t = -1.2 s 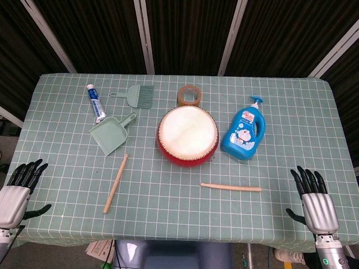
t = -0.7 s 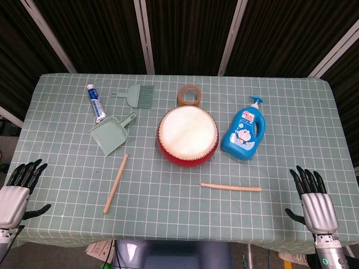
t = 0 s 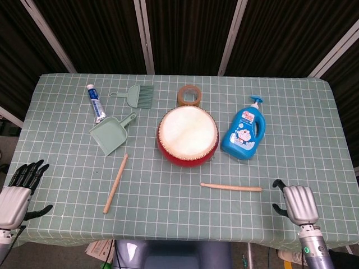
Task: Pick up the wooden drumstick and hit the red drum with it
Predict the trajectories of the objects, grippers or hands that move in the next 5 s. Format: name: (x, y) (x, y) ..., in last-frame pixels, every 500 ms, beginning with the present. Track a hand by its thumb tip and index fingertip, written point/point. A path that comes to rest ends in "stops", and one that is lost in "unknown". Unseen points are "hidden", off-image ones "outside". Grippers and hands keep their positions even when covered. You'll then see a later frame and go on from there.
wooden drumstick: (231, 187) (231, 187) (231, 187) (231, 187) (231, 187) (229, 186) (228, 175) (242, 148) (232, 139) (226, 116) (218, 113)
right robot hand: (273, 205)/(274, 186) (250, 196)/(251, 188) (247, 194)/(248, 186) (246, 193)/(247, 185) (247, 191)/(247, 186) (247, 191)/(247, 186) (249, 179)/(248, 173) (262, 158)/(263, 152) (252, 146)/(252, 141) (241, 130)/(243, 125) (233, 125)/(235, 120)

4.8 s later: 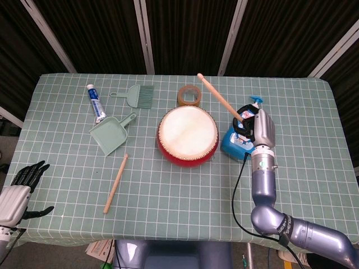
wooden drumstick: (223, 101) (210, 132) (206, 132) (211, 113) (213, 113) (215, 135) (218, 134) (234, 165) (241, 185) (242, 193) (242, 192)
right robot hand: (235, 119)/(238, 114) (231, 135)/(231, 129) (227, 133)/(226, 126) (228, 124)/(230, 118) (226, 127)/(228, 121) (233, 137)/(233, 130) (240, 138)/(240, 131) (256, 167)/(255, 161) (262, 189)/(261, 183) (262, 197)/(261, 187) (266, 197)/(265, 174)

